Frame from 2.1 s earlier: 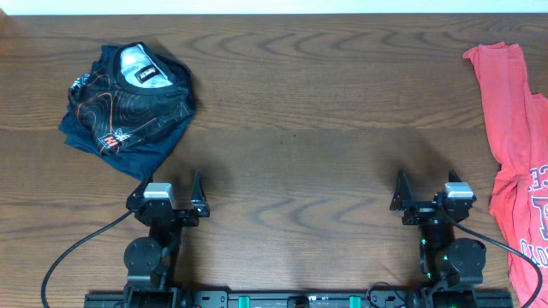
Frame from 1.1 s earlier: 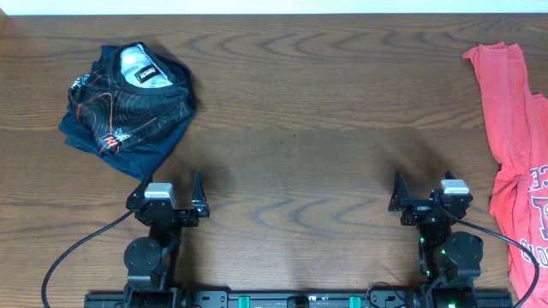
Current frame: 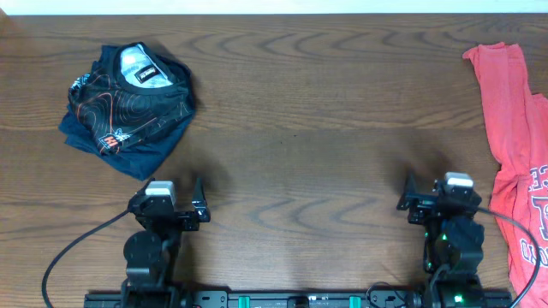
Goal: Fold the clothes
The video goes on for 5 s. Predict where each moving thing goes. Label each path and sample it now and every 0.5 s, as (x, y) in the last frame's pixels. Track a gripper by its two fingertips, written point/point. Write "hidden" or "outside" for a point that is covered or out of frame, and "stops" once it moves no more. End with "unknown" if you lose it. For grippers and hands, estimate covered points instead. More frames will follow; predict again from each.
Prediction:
red soccer T-shirt: (524, 163) (524, 163) (524, 163) (520, 163) (515, 163) (509, 162) (478, 152) (446, 142) (442, 141) (440, 141) (435, 140)
robot's left gripper: (156, 180)/(200, 180) (156, 176)/(200, 172) (162, 178)/(204, 174) (162, 175)/(205, 172) (161, 175)/(205, 172) (162, 166)/(203, 163) (159, 154)/(203, 151) (170, 156)/(212, 154) (225, 157)/(262, 165) (269, 162)/(303, 176) (285, 159)/(318, 172)
robot's right gripper: (410, 172)/(457, 177) (414, 167)/(460, 174) (459, 174)/(502, 199) (491, 192)/(520, 218) (499, 211)/(502, 214) (453, 170)/(453, 170) (388, 103)/(400, 106) (444, 148)/(462, 158) (472, 181)/(486, 192) (458, 193)/(466, 201) (434, 193)/(434, 193)

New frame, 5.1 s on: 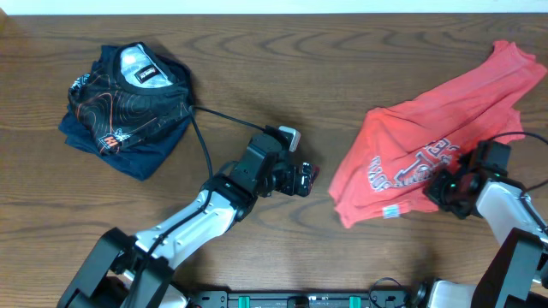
red soccer T-shirt: (434, 139) (414, 140) (401, 129) (385, 118) (364, 114) (364, 114) (364, 115) (361, 120) (348, 139) (345, 144) (345, 144)
robot's left gripper: (286, 158)/(320, 170) (299, 169)/(330, 181) (307, 170)/(308, 170) (253, 87)/(260, 87) (267, 145)/(300, 146) (289, 158)/(324, 165) (288, 158)/(323, 165) (246, 139)/(280, 135) (229, 133)/(265, 128) (247, 160)/(282, 156) (294, 184)/(313, 184)
robot's right gripper: (428, 194)/(428, 194) (389, 194)/(395, 196) (389, 196)/(396, 200) (389, 197)/(396, 201) (417, 179)/(428, 184) (430, 163)/(445, 170) (415, 170)/(415, 170) (357, 189)/(357, 189) (327, 221)/(330, 219) (388, 167)/(407, 171) (391, 165)/(411, 169)

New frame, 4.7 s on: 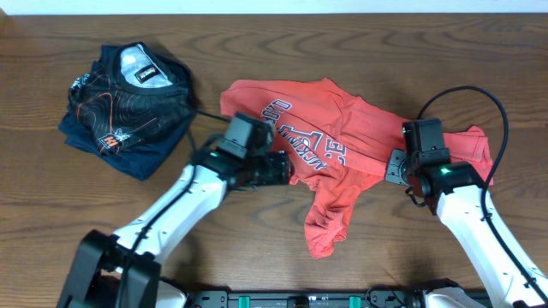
red soccer T-shirt: (345, 144) (345, 144) (345, 144) (345, 144) (301, 142) (293, 140) (289, 139) (292, 136) (303, 134) (313, 139) (313, 138)
robot's left gripper: (271, 171)/(295, 171) (294, 188)/(314, 186) (296, 176)/(308, 174) (295, 180)/(300, 179) (232, 150)/(238, 148) (216, 178)/(239, 169) (233, 183)/(259, 177) (246, 184)/(247, 184) stops
robot's right gripper: (392, 163)/(411, 167) (391, 166)/(411, 170) (391, 167)/(411, 171) (391, 167)/(411, 171) (399, 166)/(421, 171) (378, 181)/(404, 185) (374, 191)/(395, 192) (399, 163)/(399, 163) (483, 108)/(491, 113) (457, 145)/(474, 155) (436, 153)/(439, 155)

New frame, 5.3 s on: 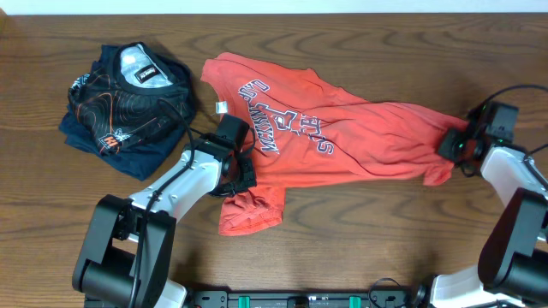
red soccer T-shirt: (313, 138) (315, 138) (315, 138) (315, 138) (315, 140) (319, 145) (319, 145) (319, 145) (321, 138) (326, 126) (330, 123)
robot's right gripper: (450, 142)/(450, 143) (498, 114)/(509, 120) (461, 160)/(472, 167) (448, 158)/(462, 166) (431, 180)/(431, 180) (499, 167)/(505, 172) (480, 175)/(487, 183) (449, 130)/(466, 141) (450, 132)/(450, 132) (494, 59)/(494, 59) (495, 46)/(495, 46)

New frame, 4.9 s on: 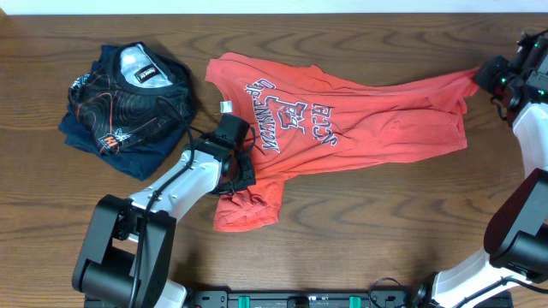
red soccer T-shirt: (325, 127) (335, 117) (327, 122) (327, 122) (326, 123) (316, 127) (318, 130) (319, 131) stops
robot's right gripper: (487, 63)/(487, 63) (505, 21)/(534, 43) (453, 119)/(487, 140) (438, 140)/(468, 156) (441, 149)/(441, 149) (448, 147)/(448, 148) (440, 174)/(444, 177) (445, 137)/(455, 143) (447, 150)/(454, 155) (459, 165)/(469, 172) (408, 183)/(423, 191)

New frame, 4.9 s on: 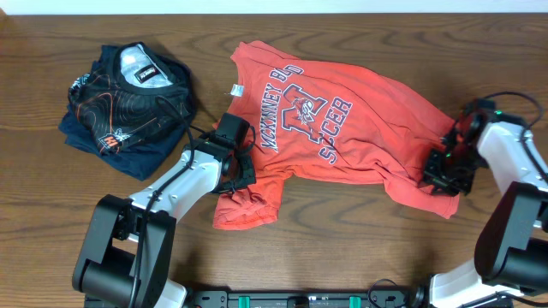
robot's right gripper: (417, 186)/(428, 192) (398, 184)/(422, 192) (386, 201)/(386, 201) (375, 183)/(392, 185) (391, 190)/(398, 190) (371, 207)/(371, 207) (407, 143)/(410, 143) (401, 158)/(411, 159) (375, 171)/(392, 170) (376, 176)/(376, 176) (427, 148)/(427, 148)

